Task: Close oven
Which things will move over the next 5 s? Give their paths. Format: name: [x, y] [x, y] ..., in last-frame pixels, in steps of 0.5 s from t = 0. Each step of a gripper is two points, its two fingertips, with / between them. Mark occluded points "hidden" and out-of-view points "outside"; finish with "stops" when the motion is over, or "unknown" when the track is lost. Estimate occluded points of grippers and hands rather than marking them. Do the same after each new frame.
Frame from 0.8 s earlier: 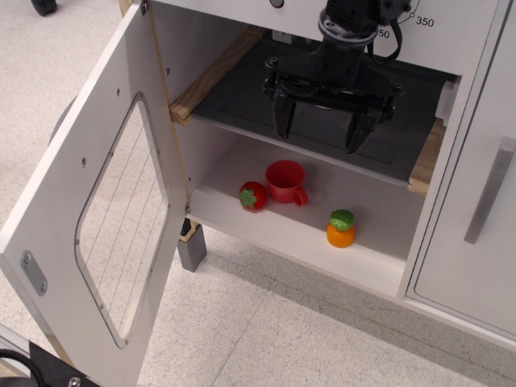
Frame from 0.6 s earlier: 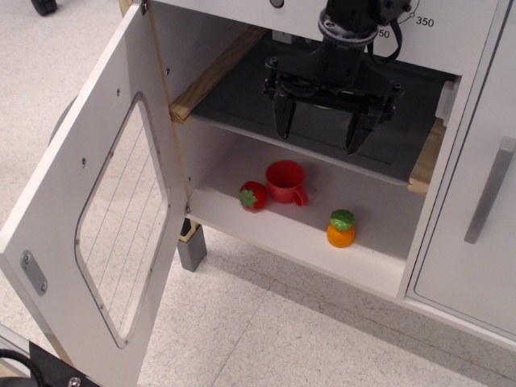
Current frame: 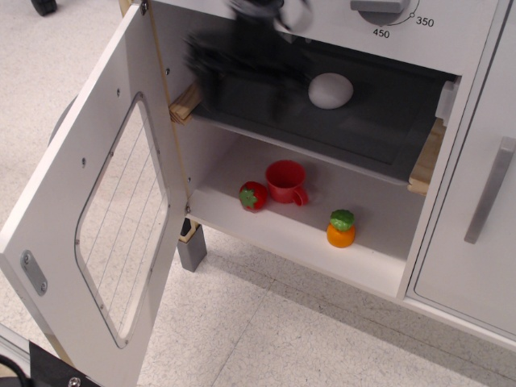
white oven door with window: [105, 214] [105, 214] [105, 214] [105, 214] [143, 210] [194, 204] [252, 184] [278, 168] [281, 165] [284, 161] [288, 154]
black robot gripper: [211, 109]/[278, 119] [150, 56]/[217, 67] [122, 56]/[187, 65] [97, 59]/[162, 66] [115, 83]/[184, 84] [152, 97]/[220, 90] [210, 96]/[277, 79] [246, 82]/[314, 64] [225, 87]/[299, 78] [230, 137]/[303, 141] [277, 148]/[348, 151]

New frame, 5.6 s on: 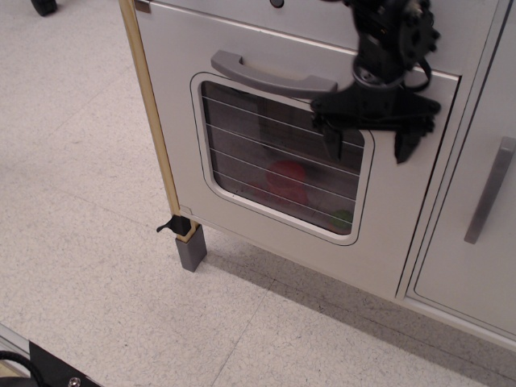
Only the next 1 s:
black robot gripper: [334, 160]/[401, 163] [327, 154]/[391, 155] [330, 148]/[393, 150]

